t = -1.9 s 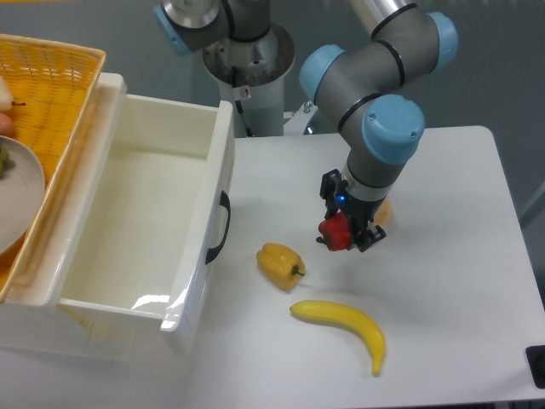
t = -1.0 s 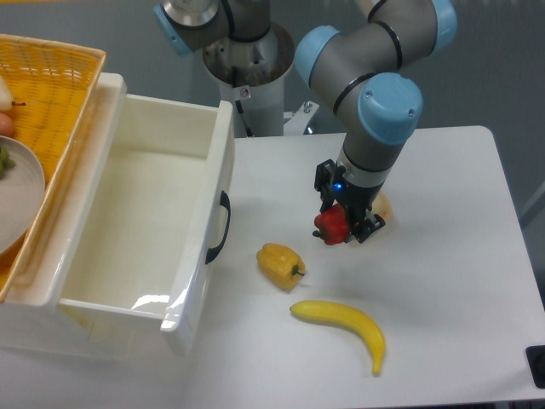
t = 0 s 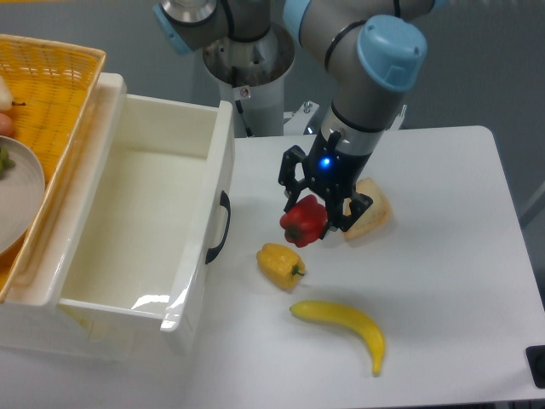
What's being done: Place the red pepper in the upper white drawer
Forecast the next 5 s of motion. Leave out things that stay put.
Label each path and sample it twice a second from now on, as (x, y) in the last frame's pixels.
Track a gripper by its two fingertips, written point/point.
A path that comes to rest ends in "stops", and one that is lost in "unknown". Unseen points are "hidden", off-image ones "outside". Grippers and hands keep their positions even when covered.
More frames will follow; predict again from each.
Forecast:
red bell pepper: (304, 222) (278, 218) (243, 208) (205, 194) (173, 182) (153, 178) (145, 178) (140, 179) (135, 181) stops
gripper: (316, 231)/(299, 217) (295, 226)/(275, 214) (260, 217)/(237, 204) (217, 204)/(195, 190) (184, 191)/(163, 177) (161, 188)/(142, 173) (155, 188)/(137, 173) (150, 188)/(132, 173) stops

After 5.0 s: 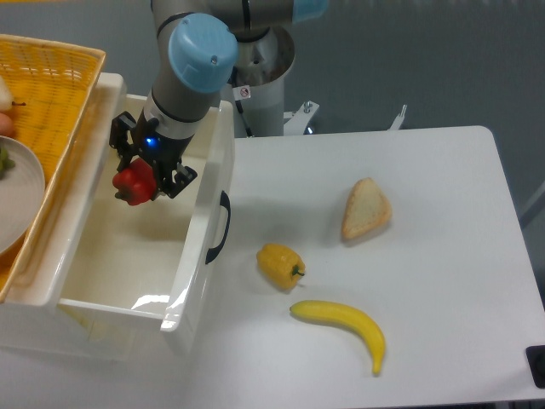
red bell pepper: (135, 182) (137, 182) (137, 183) (135, 183) (133, 184) (133, 184) (140, 198) (143, 209) (143, 211) (143, 211) (149, 211)
gripper: (148, 192)/(130, 176) (149, 192)/(131, 176) (152, 194)/(130, 174) (150, 195)/(126, 174) (149, 196)/(125, 175) (151, 197)/(124, 173) (152, 197)/(123, 171) (156, 199)/(120, 167) (156, 199)/(122, 168) (164, 198)/(133, 171) (186, 194)/(154, 167)

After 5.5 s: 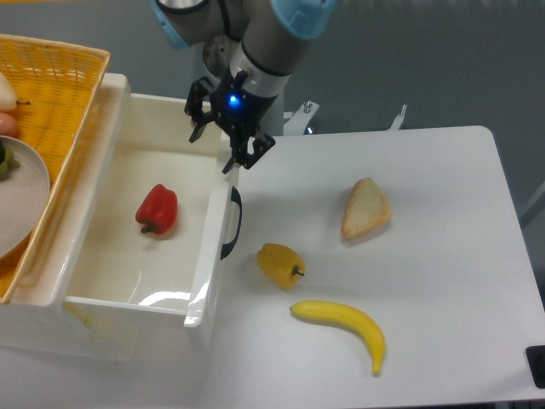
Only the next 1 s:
gripper: (228, 170)/(197, 141) (242, 159)/(210, 130) (294, 156)/(260, 125)

